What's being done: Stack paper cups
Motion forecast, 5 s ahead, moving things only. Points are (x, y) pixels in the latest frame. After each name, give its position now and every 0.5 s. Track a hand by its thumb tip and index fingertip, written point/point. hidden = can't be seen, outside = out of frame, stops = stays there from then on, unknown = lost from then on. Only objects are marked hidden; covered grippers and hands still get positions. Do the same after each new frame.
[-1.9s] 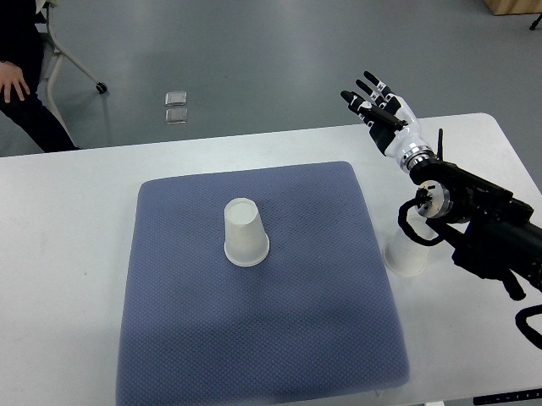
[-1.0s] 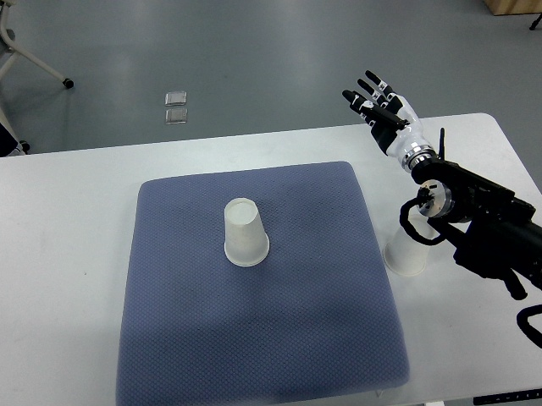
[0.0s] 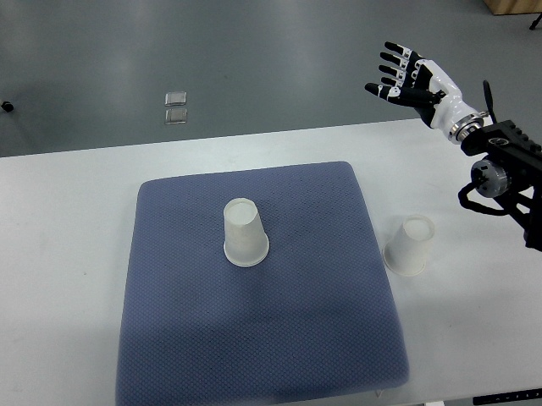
white paper cup: (410, 246) (410, 246) (410, 246) (410, 246) (410, 246) (410, 247) (410, 247) (409, 249) (408, 250) (409, 251) (408, 229)
black and white robot hand: (367, 86)/(386, 44) (416, 159)/(390, 102) (443, 230)/(385, 194) (440, 244)/(385, 210) (431, 258)/(379, 222) (430, 259)/(379, 225) (429, 260)/(379, 226) (432, 257)/(383, 225) (429, 263)/(378, 230) (423, 263)/(384, 242) (420, 239)/(387, 221)

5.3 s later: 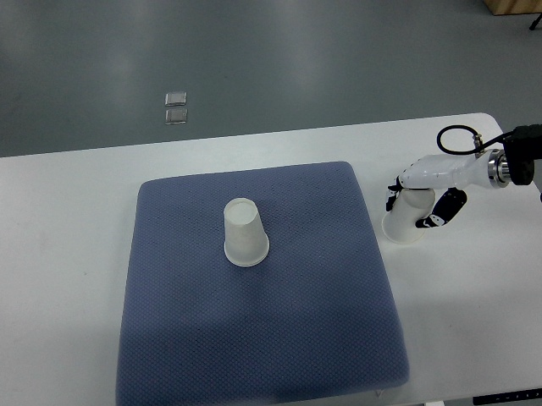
white paper cup: (407, 215) (360, 173) (313, 180) (265, 186) (229, 193) (235, 196) (241, 200) (244, 210) (245, 224) (246, 228) (246, 228)
black and white robot hand: (418, 224)/(388, 209) (373, 180)/(338, 169) (325, 187)/(289, 178) (277, 194)/(240, 187) (239, 200)/(202, 195) (245, 204)/(209, 198) (251, 208)/(216, 202) (257, 211)/(214, 201) (262, 214)/(206, 197) (267, 151)/(210, 111) (287, 106)/(263, 59)

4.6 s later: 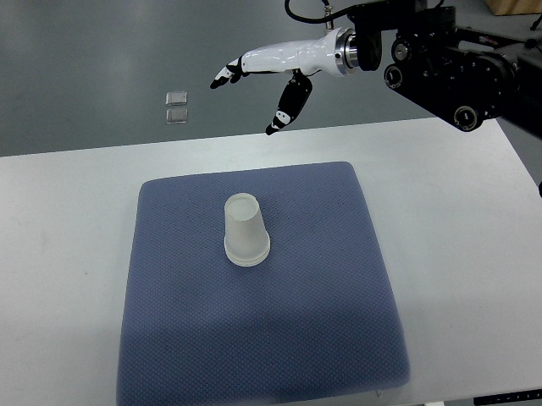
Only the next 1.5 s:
black and white robot hand: (268, 132)/(212, 86) (292, 100)/(276, 52) (312, 80)/(327, 35) (313, 108)/(328, 74)

